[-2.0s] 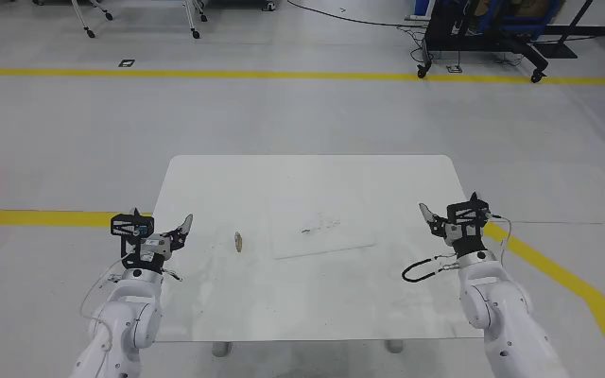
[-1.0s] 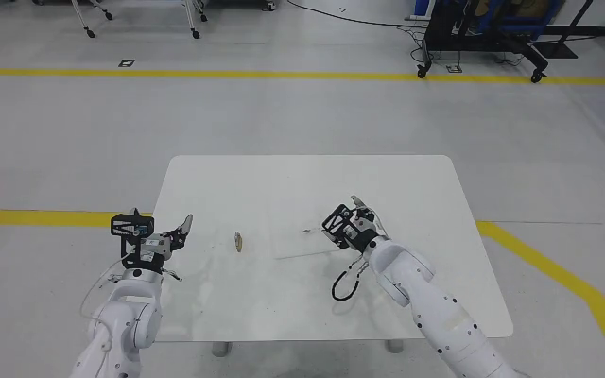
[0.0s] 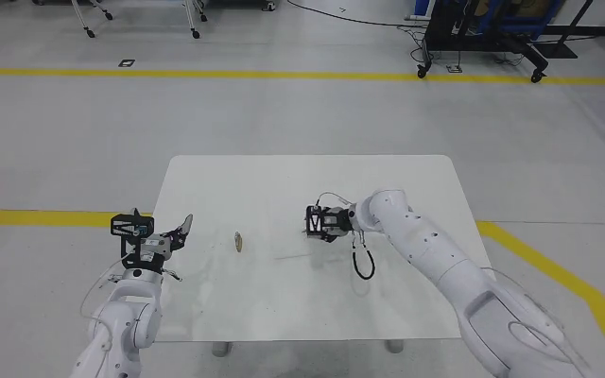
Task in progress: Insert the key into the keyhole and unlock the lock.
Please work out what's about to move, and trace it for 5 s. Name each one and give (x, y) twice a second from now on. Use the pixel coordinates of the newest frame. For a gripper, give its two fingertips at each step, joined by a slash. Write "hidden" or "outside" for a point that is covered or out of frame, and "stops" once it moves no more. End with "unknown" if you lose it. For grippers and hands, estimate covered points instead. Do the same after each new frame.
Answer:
small silver key: (305, 231) hidden hidden hidden (311, 226) (311, 226) (311, 226) (311, 226) (311, 221) (323, 211) (330, 199)
robot's left gripper: (136, 211)/(196, 217) (136, 211)/(196, 217) (136, 211)/(196, 217) (136, 211)/(196, 217) (139, 208)/(200, 216) (241, 178)/(284, 211) (268, 187)/(300, 221) (268, 191)/(297, 225) (265, 168)/(300, 201) (246, 155)/(290, 188) (245, 165)/(265, 191)
robot's right gripper: (308, 239)/(308, 219) (302, 237)/(301, 226) (299, 230)/(299, 230) (306, 225)/(306, 225) (310, 226)/(310, 226) (310, 226)/(310, 226) (310, 226)/(310, 226) (310, 226)/(310, 226) (309, 224)/(309, 223) (325, 210)/(325, 210) (331, 195)/(331, 194)

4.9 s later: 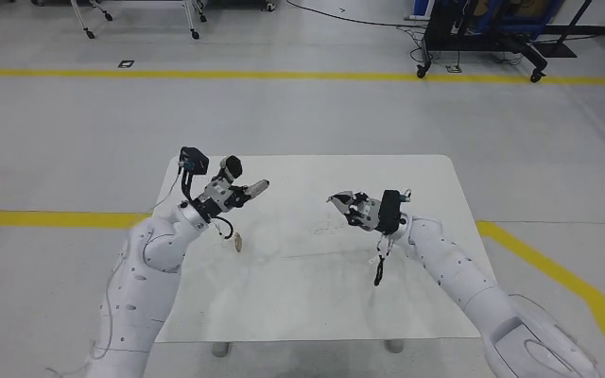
small silver key: (329, 199) (336, 194) (330, 201) (323, 197) (316, 193) (315, 191) (314, 189) (312, 186) (313, 197) (316, 213) (319, 226)
robot's left gripper: (239, 160)/(270, 186) (268, 175)/(246, 169) (279, 180)/(277, 185) (300, 192)/(309, 200) (309, 193)/(315, 197) (312, 195)/(318, 198) (315, 195)/(315, 195) (311, 191)/(311, 191) (309, 189)/(310, 189) (314, 204)/(314, 204) (317, 230)/(317, 230)
robot's right gripper: (331, 197)/(331, 197) (343, 186)/(343, 186) (336, 193)/(336, 193) (326, 183)/(326, 183) (317, 188)/(317, 188) (318, 186)/(318, 186) (317, 185)/(317, 185) (317, 184)/(314, 185) (328, 187)/(315, 191) (328, 200)/(327, 195) (325, 227)/(325, 222)

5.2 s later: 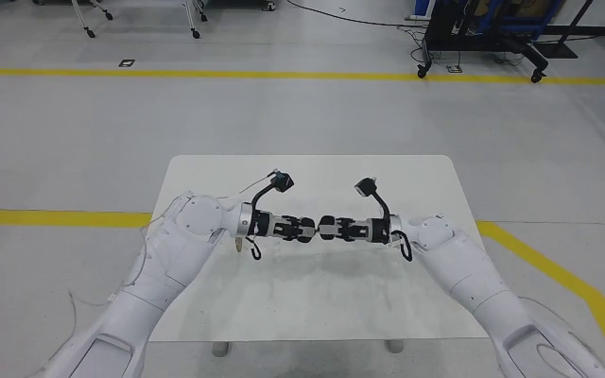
small silver key: (319, 230) (321, 233) (322, 231) (341, 211) (348, 203) stops
robot's left gripper: (317, 232)/(317, 232) (318, 235)/(318, 235) (319, 232)/(319, 233) (305, 219)/(320, 229) (286, 209)/(309, 229) (214, 243)/(259, 263) (221, 241)/(258, 252) (226, 238)/(249, 243) (232, 239)/(248, 242) (235, 238)/(244, 240) (241, 238)/(244, 238)
robot's right gripper: (318, 229)/(318, 227) (319, 232)/(319, 232) (323, 228)/(323, 228) (352, 201)/(351, 200) stops

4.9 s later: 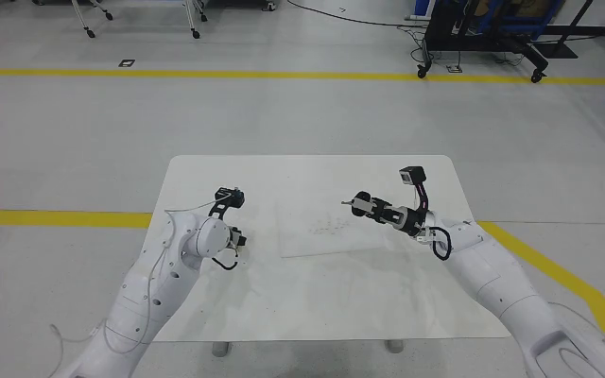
small silver key: (348, 203) (348, 203) (348, 203) (348, 203) (336, 187) (330, 179) (307, 177) (300, 186) (310, 179) (322, 180) (317, 186)
brass padlock: (238, 242) (238, 242) (246, 235) (257, 231) (276, 215) (288, 209) (300, 205) (289, 202) (290, 199) (293, 176) (294, 174)
robot's left gripper: (239, 238)/(242, 239) (239, 237)/(243, 239) (239, 237)/(240, 238) (254, 226)/(255, 226) (283, 210)/(283, 210) (285, 205)/(286, 205) (299, 204)/(299, 204) (300, 195)/(300, 194) (300, 192)/(300, 192) (298, 170)/(298, 169) (298, 169)/(298, 168)
robot's right gripper: (351, 201)/(351, 201) (351, 201)/(351, 201) (351, 201)/(351, 201) (351, 201)/(351, 201) (337, 180)/(337, 180) (334, 178)/(334, 178) (311, 175)/(311, 175) (303, 185)/(302, 185) (312, 178)/(312, 178) (327, 180)/(326, 180) (326, 184)/(326, 184)

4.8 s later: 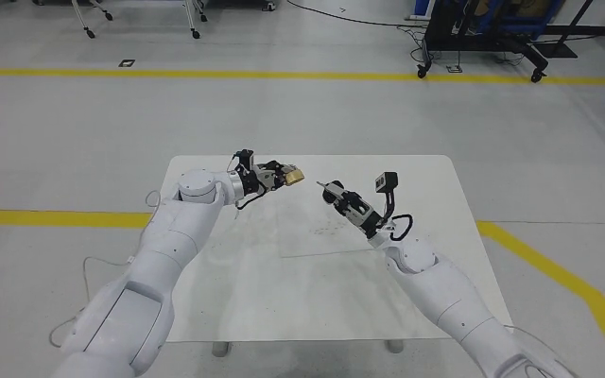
small silver key: (321, 184) (311, 188) (310, 183) (308, 184) (307, 185) (305, 184) (305, 183) (306, 182) (308, 184) (308, 186) (308, 188)
robot's right gripper: (326, 184)/(326, 184) (316, 187)/(316, 188) (314, 184)/(314, 184) (312, 186)/(312, 186) (310, 185)/(310, 186) (307, 186)/(307, 186) (307, 181)/(306, 186) (313, 177)/(308, 199) (329, 186)/(300, 222) (313, 186)/(301, 202) (310, 186)/(303, 196)

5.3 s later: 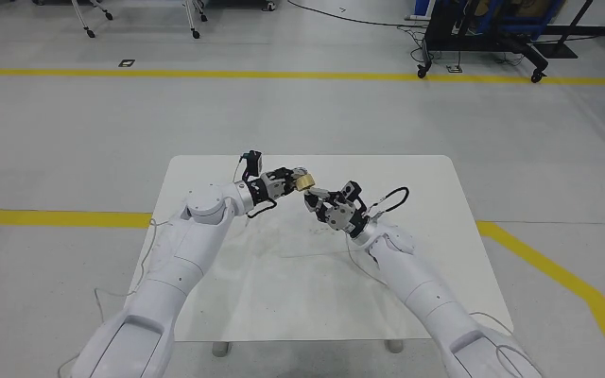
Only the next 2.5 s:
small silver key: (308, 189) (309, 188) (309, 188) (307, 200) (319, 219) (321, 223)
brass padlock: (303, 180) (303, 179) (303, 179) (303, 188) (313, 209) (313, 215)
robot's left gripper: (308, 172)/(308, 171) (308, 172)/(308, 172) (307, 170)/(307, 169) (307, 176)/(307, 175) (312, 204)/(312, 204) (297, 213)/(324, 199)
robot's right gripper: (308, 187)/(304, 193) (309, 187)/(308, 187) (308, 187)/(306, 190) (349, 175)/(320, 200) (378, 175)/(343, 194) (378, 175)/(343, 194)

